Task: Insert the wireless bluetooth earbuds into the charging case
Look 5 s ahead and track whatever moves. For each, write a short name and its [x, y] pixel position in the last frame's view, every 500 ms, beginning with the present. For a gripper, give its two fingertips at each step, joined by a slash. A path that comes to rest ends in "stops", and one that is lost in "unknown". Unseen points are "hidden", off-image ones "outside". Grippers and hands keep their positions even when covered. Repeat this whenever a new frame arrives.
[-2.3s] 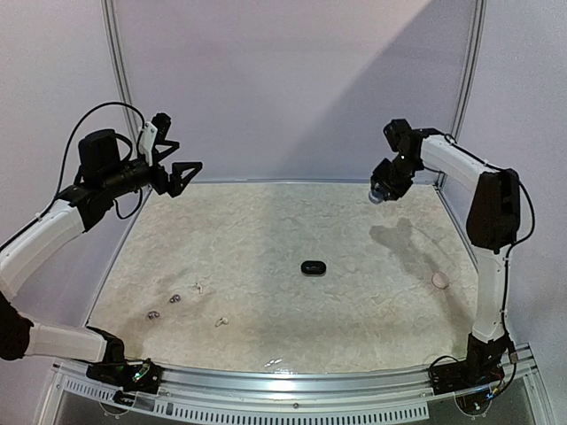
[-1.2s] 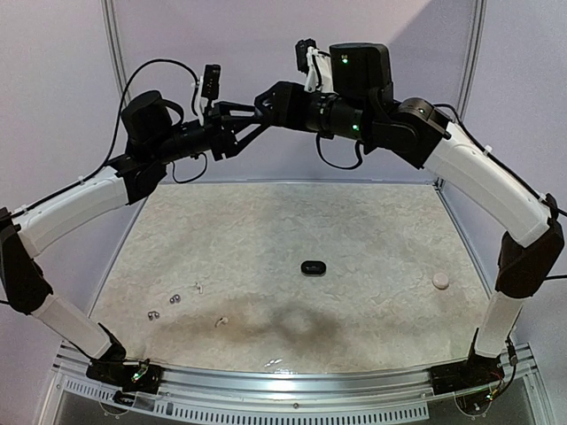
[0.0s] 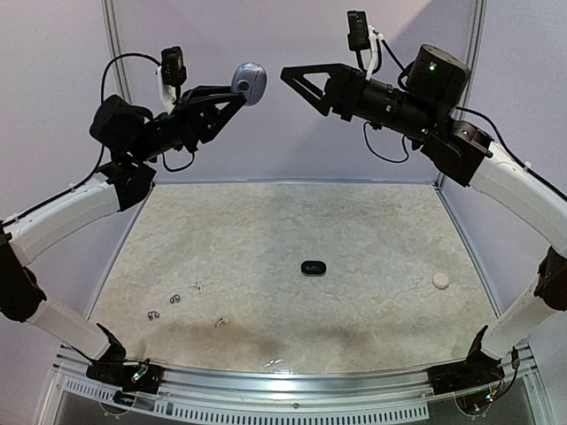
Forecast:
purple earbud charging case: [249, 84] [250, 84] [248, 84] [248, 102] [252, 147] [253, 164] [252, 166] [250, 167] [236, 152] [231, 148] [229, 146]
robot's left gripper: [244, 91]/[243, 97] [246, 91]/[244, 98] [245, 89]/[244, 94] [250, 103]/[248, 121] [239, 153]/[237, 181] [241, 179]/[235, 204] [245, 163]/[241, 186] [246, 164]/[245, 176] [231, 151]/[230, 162] [228, 147]/[226, 159] [226, 147]/[224, 159]
robot's right gripper: [284, 74]/[295, 74] [259, 92]/[264, 90] [254, 84]/[256, 83] [253, 105]/[257, 103] [270, 132]/[276, 125] [256, 171]/[261, 158] [253, 171]/[257, 158] [253, 170]/[257, 157] [250, 167]/[273, 128] [232, 153]/[256, 118] [228, 146]/[256, 111]

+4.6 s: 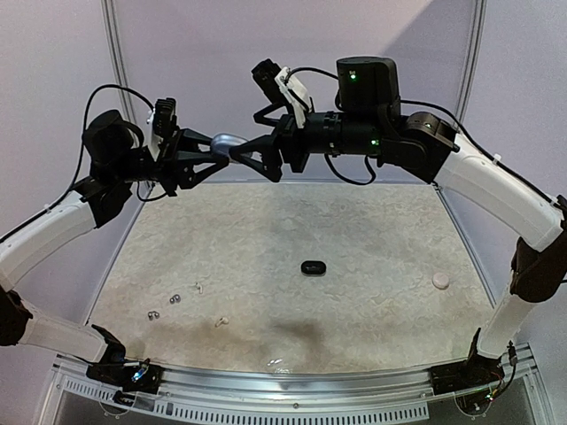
purple earbud charging case: [230, 148] [229, 146] [231, 150] [231, 147] [228, 143] [224, 140] [223, 139] [223, 138] [223, 133] [216, 118] [218, 105]
robot's left gripper: [228, 148]/[226, 159] [227, 149]/[225, 161] [227, 153]/[226, 164] [229, 156]/[226, 166] [225, 148]/[223, 158] [221, 145]/[218, 155] [220, 145]/[218, 155] [221, 145]/[218, 156] [221, 144]/[219, 153] [214, 126]/[212, 135] [216, 114]/[214, 122]
robot's right gripper: [232, 154]/[256, 119] [229, 147]/[256, 111] [232, 142]/[260, 111] [238, 134]/[265, 107] [262, 106]/[277, 92] [238, 133]/[248, 122] [233, 128]/[239, 121] [232, 135]/[236, 131] [234, 133]/[237, 130] [234, 138]/[242, 126] [228, 117]/[236, 106]

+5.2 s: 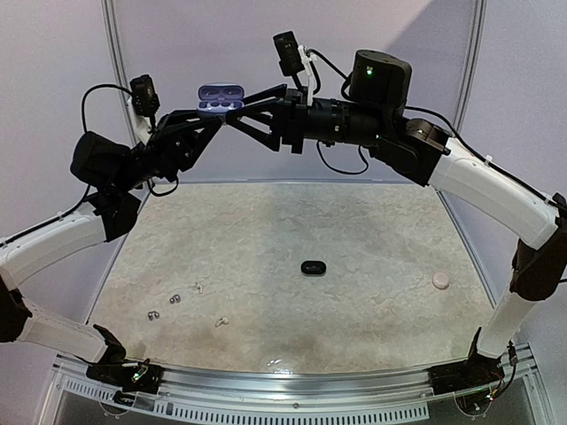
purple earbud charging case: [221, 103] [221, 97] [224, 97] [226, 100] [233, 101] [250, 86] [255, 108] [257, 131] [260, 128] stops
robot's left gripper: [220, 112]/[218, 120] [222, 106]/[220, 114] [224, 107]/[222, 114] [227, 107]/[224, 114] [230, 114]/[229, 125] [218, 154]/[220, 176] [162, 237]/[168, 253] [143, 295]/[147, 306] [148, 298]/[152, 308] [149, 307]/[152, 317] [152, 315]/[154, 322]
robot's right gripper: [227, 118]/[235, 107] [226, 118]/[232, 109] [228, 116]/[232, 111] [229, 117]/[233, 112] [234, 123]/[238, 117] [255, 101]/[261, 94] [258, 126]/[264, 119] [261, 149]/[267, 141] [265, 146]/[271, 138] stops

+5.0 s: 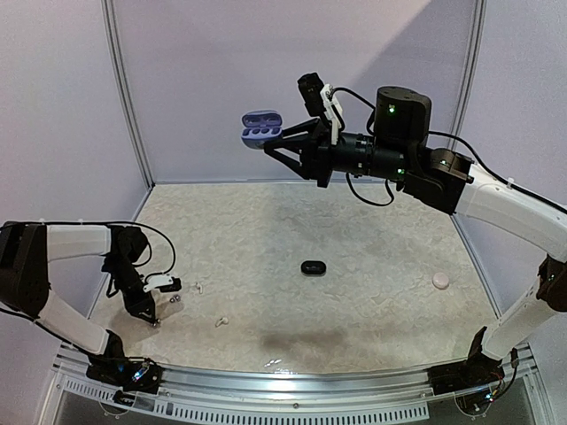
purple earbud charging case: [262, 129] [264, 129] [267, 128] [252, 147] [237, 166] [231, 165] [225, 161] [224, 158] [225, 151] [226, 140] [227, 127]
metallic purple clip earbud: [155, 323] [157, 324] [159, 325] [172, 249] [185, 172] hidden hidden hidden hidden hidden hidden
robot's left gripper: [152, 314]/[154, 322] [157, 324]/[157, 327] [159, 324]/[159, 325] [163, 247]/[163, 248] [178, 160]/[178, 160] [202, 147]/[202, 147] [214, 139]/[214, 140] [212, 145]/[212, 146] [210, 146]/[210, 147] [210, 135]/[210, 136] [209, 121]/[209, 122]
robot's right gripper: [266, 147]/[272, 139] [268, 149]/[274, 140] [270, 146]/[277, 138] [270, 151]/[276, 143] [245, 182]/[250, 172] [232, 177]/[237, 166] [229, 177]/[234, 165] [230, 177]/[234, 166] [229, 169]/[234, 159] [230, 153]/[235, 145] [231, 144]/[236, 137]

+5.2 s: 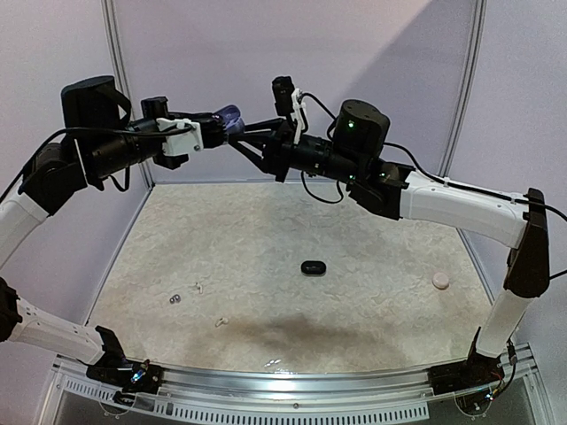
purple earbud charging case: [228, 123] [230, 116] [232, 111] [233, 110] [233, 110] [233, 111] [234, 111] [234, 112] [236, 112] [237, 113] [254, 119]
robot's left gripper: [210, 117]/[210, 117] [212, 111]/[212, 111] [214, 107]/[214, 108] [218, 102]/[218, 103] [216, 102]/[216, 102] [213, 104]/[213, 104] [216, 103]/[216, 103] [219, 104]/[220, 105] [221, 103]/[221, 103] [221, 107]/[221, 107] [210, 88]/[210, 89]
robot's right gripper: [231, 139]/[237, 133] [232, 132]/[237, 127] [234, 127]/[240, 122] [237, 124]/[243, 120] [237, 125]/[243, 120] [238, 124]/[244, 119] [238, 124]/[244, 119] [238, 127]/[244, 122] [239, 127]/[245, 122] [239, 127]/[246, 122] [256, 126]/[263, 122]

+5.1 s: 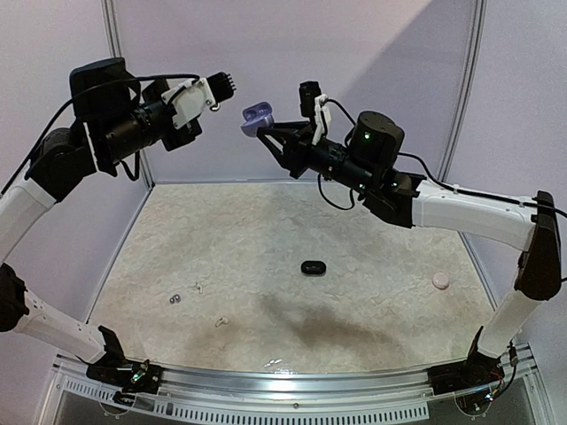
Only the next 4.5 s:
purple earbud charging case: [257, 120] [319, 138] [326, 147] [331, 155] [334, 159] [335, 168] [338, 175] [340, 179] [343, 183] [347, 183]
metallic purple clip earbud: [214, 105] [240, 256] [247, 281] [253, 301] stops
robot's left gripper: [212, 98]/[213, 99] [239, 252]/[239, 253] [246, 292]/[246, 293] [255, 287]/[252, 299] [259, 263]/[261, 271] [247, 280]/[255, 284] [249, 293]/[257, 295] [251, 296]/[259, 299] [253, 291]/[260, 294] [249, 298]/[256, 301]
robot's right gripper: [261, 132]/[268, 128] [321, 150]/[329, 147] [328, 163]/[336, 160] [332, 168]/[340, 163] [337, 171]/[344, 165] [337, 181]/[343, 176] [339, 189]/[345, 184] [344, 191]/[350, 186] [346, 196]/[353, 190] [350, 195]/[356, 189]

